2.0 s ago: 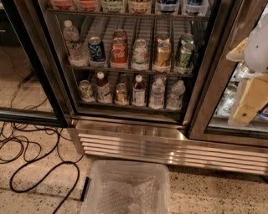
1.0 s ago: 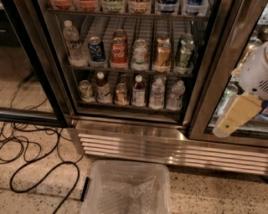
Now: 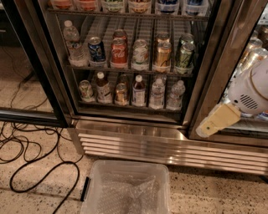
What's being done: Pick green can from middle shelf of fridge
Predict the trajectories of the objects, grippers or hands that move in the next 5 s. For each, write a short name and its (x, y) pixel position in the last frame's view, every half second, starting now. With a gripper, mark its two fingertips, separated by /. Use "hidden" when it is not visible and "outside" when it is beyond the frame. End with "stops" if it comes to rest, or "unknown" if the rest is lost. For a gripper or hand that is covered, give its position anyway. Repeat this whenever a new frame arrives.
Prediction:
robot gripper: (200, 133)/(232, 87) (189, 126)/(225, 90) (183, 122)/(219, 92) (178, 121)/(215, 93) (168, 117)/(204, 94) (165, 112)/(198, 93) (166, 111)/(199, 92) (167, 104)/(198, 89) (168, 98)/(197, 86) (170, 96)/(198, 84) (166, 90)/(194, 80)

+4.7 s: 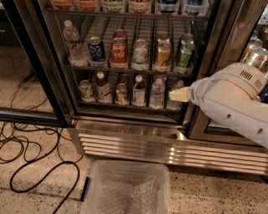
robot gripper: (170, 96)/(198, 84) (164, 87)/(192, 78) (162, 82)/(189, 74) (161, 79)/(188, 73) (162, 77)/(188, 72) (161, 74)/(187, 69) (162, 71)/(188, 67) (164, 69)/(189, 66) (166, 67)/(191, 65) (168, 65)/(193, 64) (170, 64)/(194, 63)

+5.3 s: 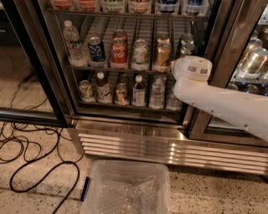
robot gripper: (171, 62)/(195, 62) (172, 61)/(195, 61) (173, 59)/(195, 60) (173, 58)/(195, 59) (174, 57)/(194, 58) (174, 56)/(194, 57) (174, 55)/(194, 56) (175, 55)/(194, 57) (175, 55)/(192, 57) (175, 56)/(191, 57) (175, 56)/(190, 58)

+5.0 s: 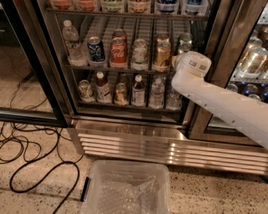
green soda can: (183, 56) (183, 55) (183, 53) (184, 51) (184, 49) (184, 49) (183, 52) (184, 62) (185, 68) (182, 75) (177, 93)
green soda can: (183, 46) (183, 46) (183, 46) (183, 48) (183, 49) (183, 51) (183, 53) (183, 55) stops
robot gripper: (175, 56)/(190, 58) (175, 56)/(190, 58) (175, 54)/(191, 57) (175, 52)/(191, 55) (175, 51)/(192, 53) (175, 50)/(192, 53) (173, 53)/(191, 56) (175, 62)/(193, 64) (175, 67)/(193, 70) (173, 74)/(191, 77) (167, 90)/(187, 93)

